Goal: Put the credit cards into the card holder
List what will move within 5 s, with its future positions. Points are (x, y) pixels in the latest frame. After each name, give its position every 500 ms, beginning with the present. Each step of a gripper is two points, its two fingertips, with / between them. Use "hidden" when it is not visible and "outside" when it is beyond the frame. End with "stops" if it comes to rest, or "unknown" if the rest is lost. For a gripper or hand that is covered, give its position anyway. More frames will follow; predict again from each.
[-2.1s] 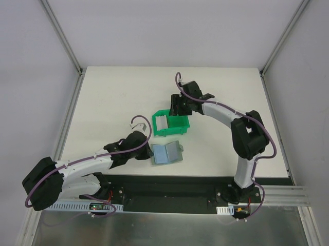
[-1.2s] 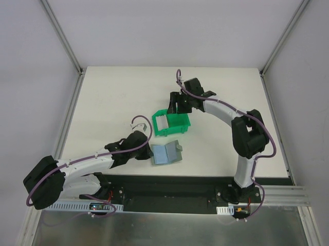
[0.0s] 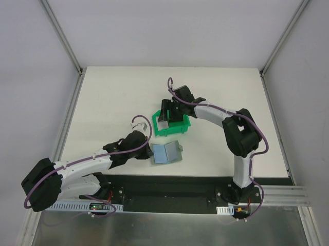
green plastic bin: (171, 123) (170, 123) (168, 123) (167, 123) (163, 123) stops
white-edged stack of cards: (162, 122) (161, 122) (159, 123) (157, 124) (154, 124) stops
gold credit card: hidden hidden hidden (164, 122) (163, 122) (169, 113) (169, 129) (168, 151) (167, 153) stops
robot's right gripper: (159, 121)/(169, 121) (160, 120)/(167, 121) (162, 121)/(165, 121) (163, 121)/(164, 121) (165, 121)/(165, 121) (170, 111)/(170, 111) (175, 119)/(175, 119) (169, 148)/(169, 148) (168, 149)/(168, 149) (171, 150)/(171, 150) (171, 152)/(171, 152)

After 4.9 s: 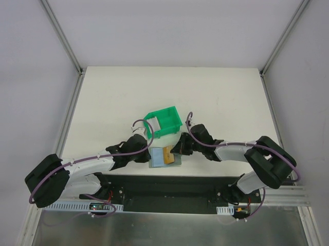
gold credit card: (169, 155) (169, 155) (169, 156) (170, 155) (171, 155) (170, 156) (168, 156) (166, 157) (163, 157) (162, 156) (162, 154)
robot's right gripper: (171, 151)/(171, 151) (171, 152)/(171, 152) (171, 153)/(171, 153) (173, 152)/(173, 152) (173, 152)/(173, 152) (173, 154)/(173, 154) (168, 154)/(168, 154) (168, 155)/(171, 155) (164, 156)/(167, 156) (162, 157)/(165, 157) (169, 152)/(173, 151)

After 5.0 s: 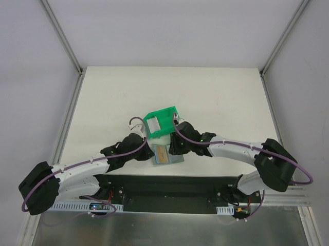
gold credit card: (162, 154) (162, 155) (162, 155) (162, 155) (163, 155) (166, 155) hidden hidden hidden hidden (174, 154)
robot's right gripper: (170, 152)/(173, 151) (165, 153)/(171, 151) (156, 158)/(161, 156) (157, 157)/(161, 156) (157, 158)/(162, 157) (160, 157)/(163, 156) (163, 154)/(166, 153) (168, 152)/(170, 151) (174, 151)/(177, 150) (170, 153)/(174, 151) (171, 156)/(177, 154)

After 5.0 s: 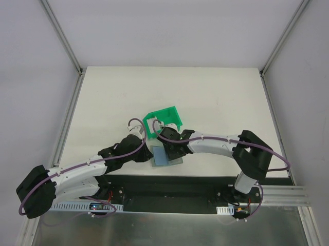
robot's right gripper: (171, 158)/(176, 156) (163, 158)/(168, 157) (155, 159)/(159, 158) (155, 158)/(158, 157) (169, 154)/(174, 153) (167, 159)/(172, 158) (156, 157)/(161, 156) (158, 151)/(163, 150) (170, 159)/(176, 159) (167, 164)/(174, 165) (166, 162)/(172, 163)

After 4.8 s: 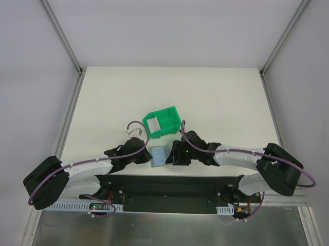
robot's right gripper: (166, 162)/(172, 163) (164, 159)/(170, 160) (155, 161)/(161, 161) (157, 151)/(163, 150) (156, 126)/(164, 125) (155, 124)/(163, 123) (153, 124)/(160, 124) (152, 125)/(160, 125) (154, 125)/(158, 125) stops

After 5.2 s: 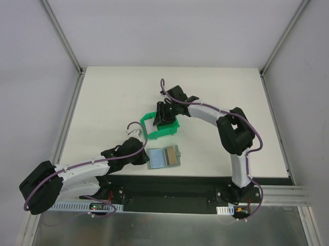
green plastic bin: (160, 125) (164, 124) (171, 125) (175, 125) (175, 126) (175, 126) (174, 126) (174, 126) (173, 126) (172, 126) (170, 126)
white-edged stack of cards: (151, 126) (155, 126) (163, 127) (166, 127) (166, 127) (166, 127) (165, 127) (165, 127) (164, 128) (162, 128) (160, 128)
robot's right gripper: (154, 124)/(159, 124) (164, 123)/(169, 123) (173, 124)/(178, 124) (178, 123)/(184, 124) (169, 125)/(176, 125) (165, 127)/(173, 127) (167, 127)/(171, 127) (168, 125)/(170, 125) (170, 125)/(171, 125) (171, 126)/(172, 126) (176, 122)/(176, 122)

